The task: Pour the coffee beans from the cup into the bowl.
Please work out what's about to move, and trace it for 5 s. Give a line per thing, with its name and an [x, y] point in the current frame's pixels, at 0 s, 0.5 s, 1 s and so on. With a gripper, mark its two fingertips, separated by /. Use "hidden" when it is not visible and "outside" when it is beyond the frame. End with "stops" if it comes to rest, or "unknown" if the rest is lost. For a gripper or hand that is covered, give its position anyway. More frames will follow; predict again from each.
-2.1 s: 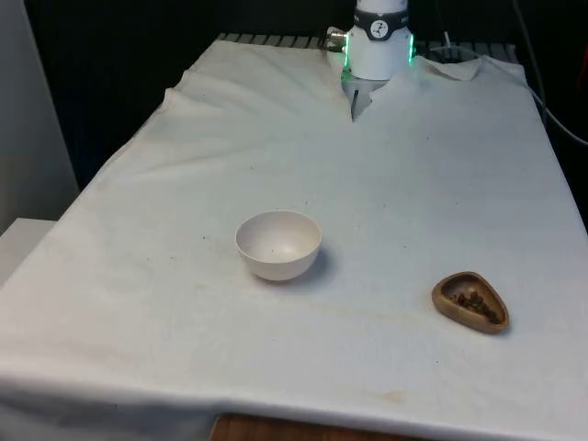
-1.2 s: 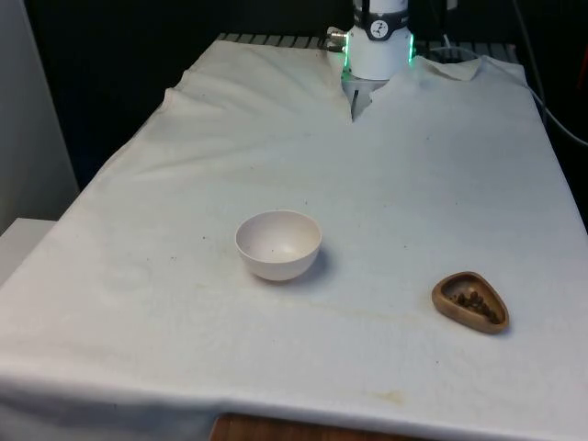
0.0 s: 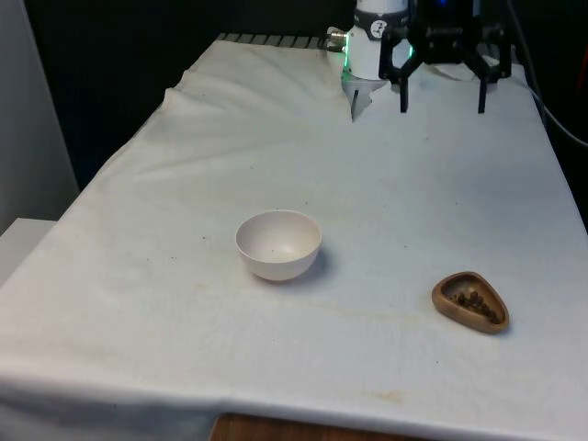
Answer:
black robot gripper: [403, 110]/[481, 111] [426, 136]/[507, 136] [434, 160]/[513, 162] [453, 164]/[534, 167] [463, 182]/[545, 189] [459, 192]/[536, 204] [455, 197]/[528, 213] [451, 200]/[520, 221] [443, 212]/[508, 238] [433, 224]/[493, 255] [422, 234]/[480, 267]

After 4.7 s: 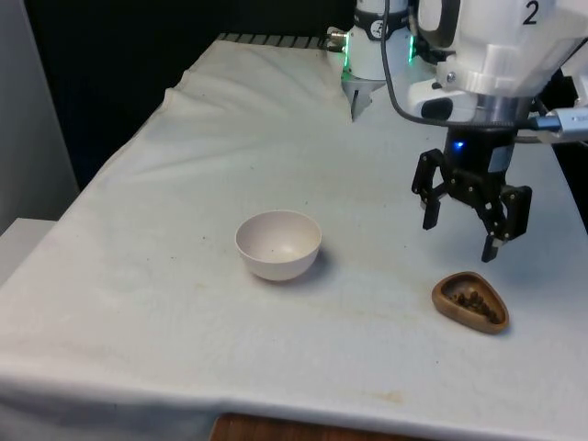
black robot gripper: [428, 228]/[487, 260] [418, 238]/[476, 272] [412, 244]/[468, 280] [409, 248]/[462, 285] [407, 253]/[458, 290] [411, 257]/[463, 296] [412, 257]/[465, 293] [409, 256]/[461, 291] [404, 258]/[454, 292] [408, 261]/[458, 295] [411, 265]/[456, 296]

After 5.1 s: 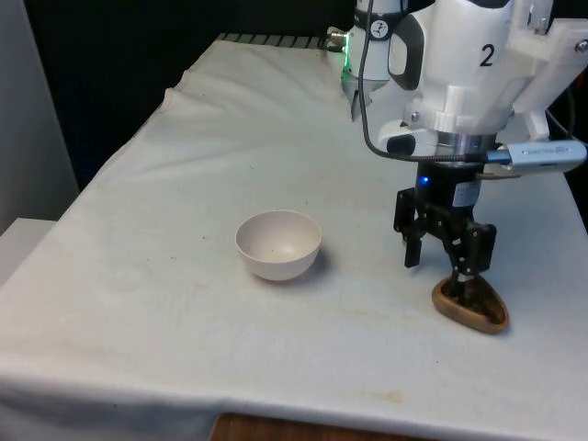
wooden cup: [470, 302] [458, 295] [458, 290] [456, 277] [446, 254] [434, 233] [424, 214] [410, 200] [396, 189] [380, 183] [363, 177]
coffee beans: [475, 306] [463, 300] [464, 296] [461, 284] [452, 261] [441, 239] [434, 222] hidden hidden hidden hidden
black robot gripper: [412, 266]/[456, 296] [425, 282]/[435, 289] [425, 277]/[435, 284] [423, 264]/[433, 270] [413, 241]/[424, 247] [400, 221]/[411, 227] [389, 203]/[401, 208] [374, 191]/[387, 196] [359, 182]/[372, 186] [343, 177]/[356, 179] [327, 171]/[340, 173]

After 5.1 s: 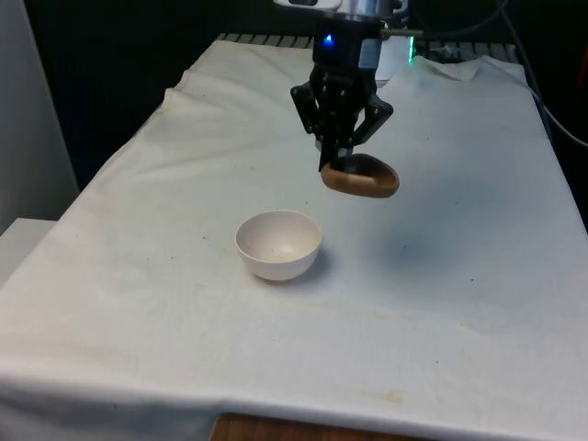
wooden cup: [360, 175] [340, 174] [318, 170] [292, 165] [279, 162] [281, 163] [281, 165] [276, 165] [268, 163] [264, 164] [252, 164]
black robot gripper: [323, 170]/[336, 172] [303, 167]/[316, 169] [281, 164]/[294, 165] [255, 158]/[269, 159] [242, 156]/[256, 157] [243, 158]/[257, 158] [241, 161]/[257, 160] [236, 161]/[252, 160] [229, 158]/[246, 157] [224, 156]/[242, 154] [213, 155]/[230, 155]

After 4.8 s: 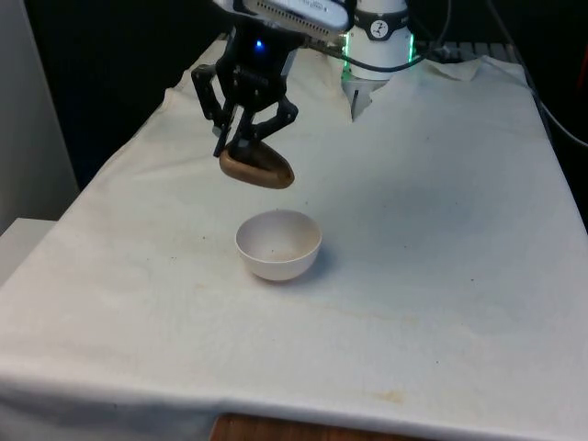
wooden cup: [256, 164] [246, 164] [243, 160] [243, 156] [253, 155] [262, 157] stops
black robot gripper: [217, 155]/[234, 155] [207, 153]/[224, 154] [205, 147]/[223, 149] [207, 141]/[224, 144] [220, 136]/[236, 141] [231, 135]/[245, 141] [235, 136]/[247, 141] [234, 135]/[246, 140] [234, 133]/[246, 138] stops

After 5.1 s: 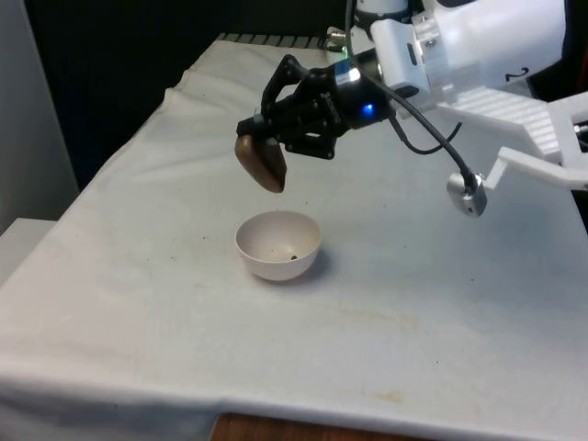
wooden cup: [262, 161] [260, 152] [263, 145] [265, 136] [267, 128] [270, 119] [274, 110] [276, 108] [275, 118] [270, 125] [264, 128]
coffee beans: [269, 172] [268, 164] [271, 158] [273, 152] [276, 146] [287, 176] [279, 242] [277, 256] stops
black robot gripper: [239, 130]/[249, 137] [240, 118]/[250, 125] [246, 108]/[255, 117] [252, 98]/[259, 108] [257, 88]/[264, 99] [263, 79]/[268, 91] [271, 69]/[275, 82] [274, 67]/[277, 80] [269, 75]/[273, 88] [262, 84]/[266, 96] [253, 87]/[259, 98]

